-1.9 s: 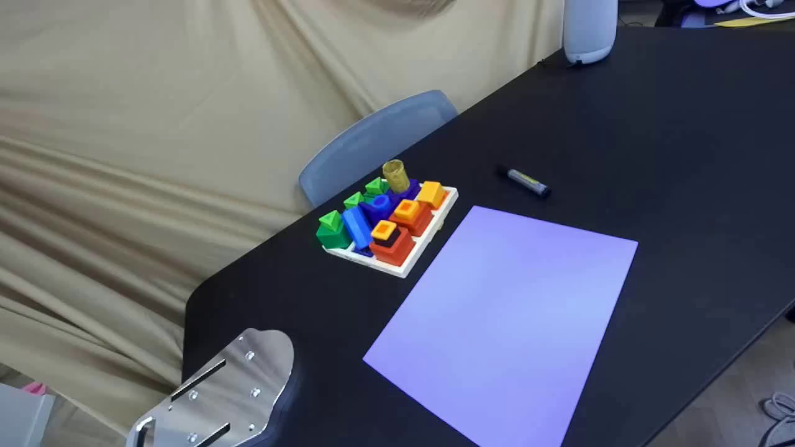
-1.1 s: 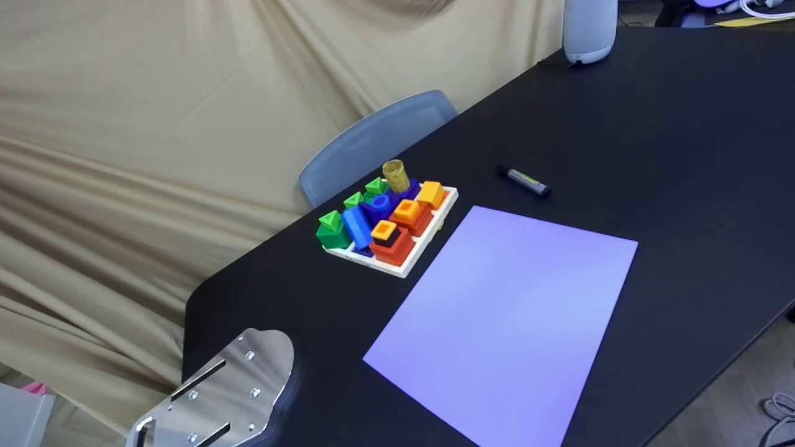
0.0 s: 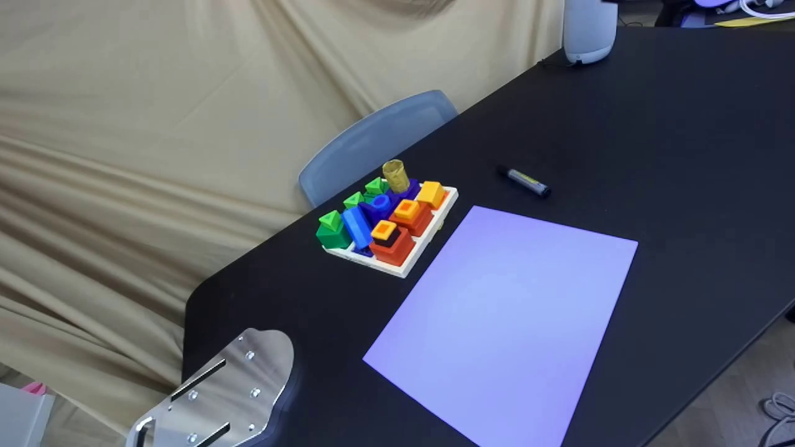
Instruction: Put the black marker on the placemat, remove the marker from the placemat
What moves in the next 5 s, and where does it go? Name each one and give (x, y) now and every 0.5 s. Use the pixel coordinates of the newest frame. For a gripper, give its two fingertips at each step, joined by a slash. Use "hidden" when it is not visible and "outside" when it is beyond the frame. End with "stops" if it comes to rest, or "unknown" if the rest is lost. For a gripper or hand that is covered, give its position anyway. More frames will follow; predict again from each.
gripper: outside (612, 3)/(568, 38) (588, 24)/(546, 57) (545, 119)/(506, 145) (544, 145)/(509, 171) (540, 148)/(508, 174) (539, 151)/(506, 177) (543, 165)/(513, 192) (531, 173)/(513, 189) (526, 176)/(519, 182) (523, 178)/(517, 184)

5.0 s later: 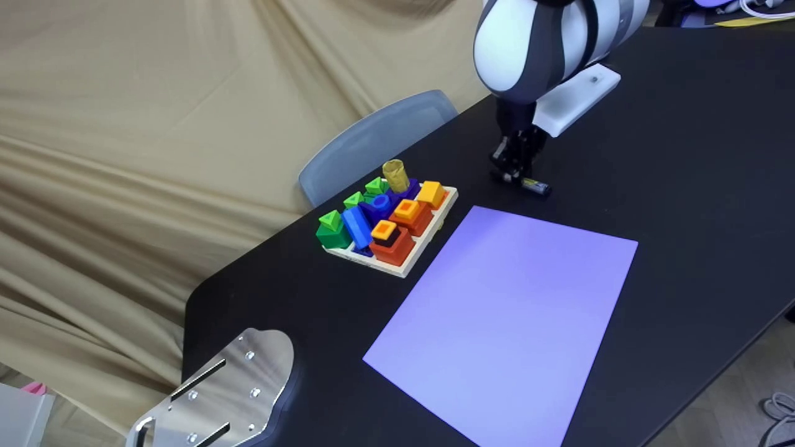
black marker: (520, 183) (505, 203) (512, 230) (516, 232) (519, 234) (523, 236) (522, 234) (522, 230) (545, 189) (570, 161) (582, 168)
gripper: (523, 178)/(517, 184) (505, 199)/(500, 206) (515, 226)/(510, 234) (531, 219)/(520, 242) (529, 204)/(510, 243) (519, 208)/(501, 247) (517, 224)/(506, 247) (512, 228)/(508, 236) (525, 179)/(519, 186) (566, 155)/(558, 160) (589, 152)/(567, 164)

